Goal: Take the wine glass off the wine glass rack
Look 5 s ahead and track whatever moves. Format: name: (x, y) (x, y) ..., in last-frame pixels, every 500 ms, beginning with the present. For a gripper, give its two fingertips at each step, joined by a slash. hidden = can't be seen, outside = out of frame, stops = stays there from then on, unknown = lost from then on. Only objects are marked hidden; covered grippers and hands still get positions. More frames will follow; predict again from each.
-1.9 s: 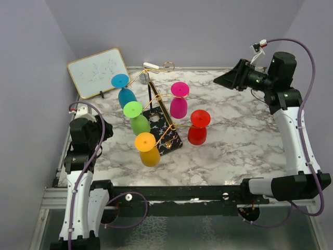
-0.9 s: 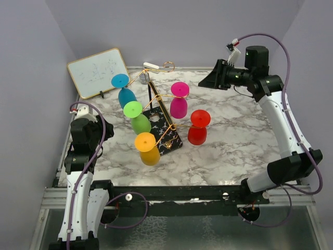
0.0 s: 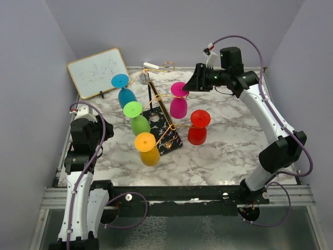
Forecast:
pink wine glass: (179, 101) (179, 101) (179, 101) (181, 101) (182, 96) (185, 93) (190, 94) (182, 98) (175, 92) (182, 77) (234, 48)
robot's left gripper: (104, 128)/(112, 125) (104, 128)/(112, 125) (104, 127)/(112, 125) (104, 127)/(112, 125) (104, 127)/(112, 124) (104, 127)/(112, 124) (104, 127)/(113, 124) (103, 128)/(114, 124) (103, 128)/(114, 124) (103, 128)/(113, 124) (96, 92)/(107, 89)
robot's right gripper: (183, 89)/(188, 90) (181, 88)/(187, 88) (181, 87)/(186, 87) (180, 85)/(184, 85) (180, 89)/(182, 89) (182, 88)/(183, 88) (188, 88)/(188, 88) (182, 93)/(182, 93) (176, 85)/(176, 85) (179, 72)/(180, 72) (224, 60)/(225, 59)

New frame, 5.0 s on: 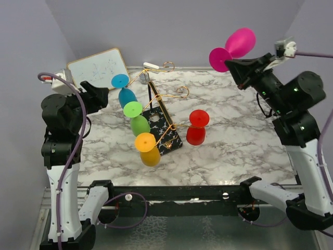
pink wine glass: (234, 48) (224, 38) (200, 50) (173, 71) (163, 77) (157, 82) (154, 89) (151, 97) (147, 106) (146, 87) (147, 95)
robot's left gripper: (96, 92)/(107, 88) (127, 79)/(132, 77) (131, 95)/(135, 94) (133, 101)/(135, 97) (134, 104)/(137, 98) (136, 107)/(138, 102) (138, 109)/(138, 109) (134, 108)/(134, 108) (130, 112)/(130, 112) (121, 94)/(121, 94) (120, 109)/(120, 109)
robot's right gripper: (225, 59)/(226, 59) (219, 67)/(220, 66) (174, 70)/(175, 69) (162, 100)/(162, 99) (153, 106)/(154, 105) (143, 113)/(143, 112) (143, 119)/(145, 115) (177, 114)/(188, 102) (198, 65)/(213, 59) (196, 73)/(198, 71) (192, 97)/(195, 91)

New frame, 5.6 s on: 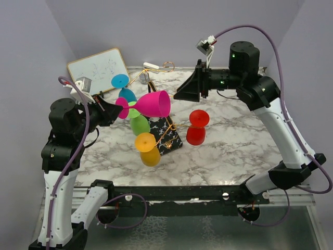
pink wine glass: (147, 105) (148, 102) (162, 81) (194, 54) (220, 73) (236, 86) (236, 96) stops
robot's left gripper: (122, 106)/(122, 106) (122, 105)/(122, 105) (111, 106)/(127, 102) (110, 109)/(110, 109) (111, 116)/(111, 116) (113, 121)/(113, 121) (112, 121)/(112, 121) (109, 122)/(115, 121) (110, 120)/(116, 118) (114, 111)/(120, 110) (117, 109)/(122, 107)
robot's right gripper: (174, 97)/(176, 92) (160, 99)/(163, 95) (168, 85)/(169, 85) (229, 32)/(230, 32) (245, 82)/(246, 82) (247, 88)/(248, 88) (246, 96)/(247, 96) (245, 89)/(252, 91) (224, 90)/(230, 91) (216, 114)/(220, 114) (211, 120)/(214, 120)

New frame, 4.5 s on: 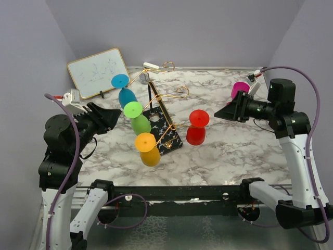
red wine glass: (198, 129) (198, 129) (192, 129) (194, 129) (194, 129) (194, 129) (198, 126) (202, 122) (204, 118) (205, 122) (199, 125)
robot's right gripper: (215, 114)/(219, 115) (211, 120)/(214, 120) (202, 120)/(206, 120) (203, 116)/(207, 117) (203, 115)/(207, 116) (201, 112)/(204, 113) (196, 114)/(199, 115) (194, 116)/(195, 116) (199, 112)/(199, 112) (200, 116)/(200, 116) (195, 120)/(196, 120)

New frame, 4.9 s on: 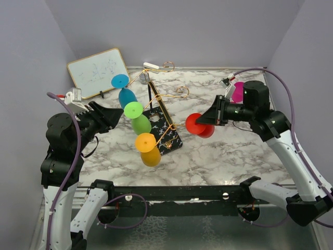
red wine glass: (201, 126) (197, 117) (211, 91) (230, 47) (230, 24) (195, 49) (168, 69) (154, 80) (152, 84) (152, 99) (151, 100)
robot's left gripper: (117, 111)/(122, 109) (117, 111)/(123, 109) (121, 109)/(129, 106) (131, 99)/(136, 97) (130, 102)/(134, 100) (130, 99)/(132, 96) (135, 102)/(134, 95) (137, 104)/(135, 97) (138, 105)/(136, 101) (139, 108)/(139, 108) (138, 103)/(138, 103)
robot's right gripper: (197, 120)/(197, 120) (189, 111)/(189, 111) (201, 91)/(201, 91) (219, 58)/(220, 57) (216, 41)/(217, 40) (177, 85)/(178, 83) (159, 99)/(160, 98) (145, 110)/(145, 109) (140, 115)/(141, 114) (142, 121)/(144, 118) (159, 123)/(165, 114)

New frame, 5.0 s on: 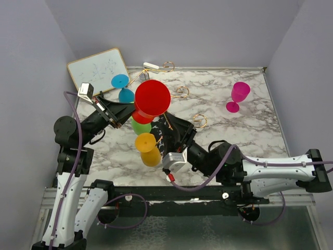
red wine glass: (151, 100) (155, 100) (158, 104) (158, 110) (158, 112) (158, 113) (161, 114) (166, 114) (229, 75) (252, 54) (222, 33)
robot's left gripper: (138, 103)/(138, 103) (139, 100)/(139, 100) (139, 99)/(139, 99) (134, 102)/(134, 102) (132, 101)/(132, 101) (132, 102)/(132, 102) (132, 102)/(132, 102) (128, 101)/(133, 103) (125, 102)/(131, 102) stops
robot's right gripper: (159, 123)/(165, 114) (174, 122)/(182, 113) (195, 108)/(200, 103) (206, 89)/(214, 80) (170, 124)/(178, 113) (185, 119)/(192, 110) (173, 117)/(178, 111) (183, 108)/(184, 108) (251, 77)/(252, 76) (270, 60)/(271, 60) (224, 42)/(226, 41)

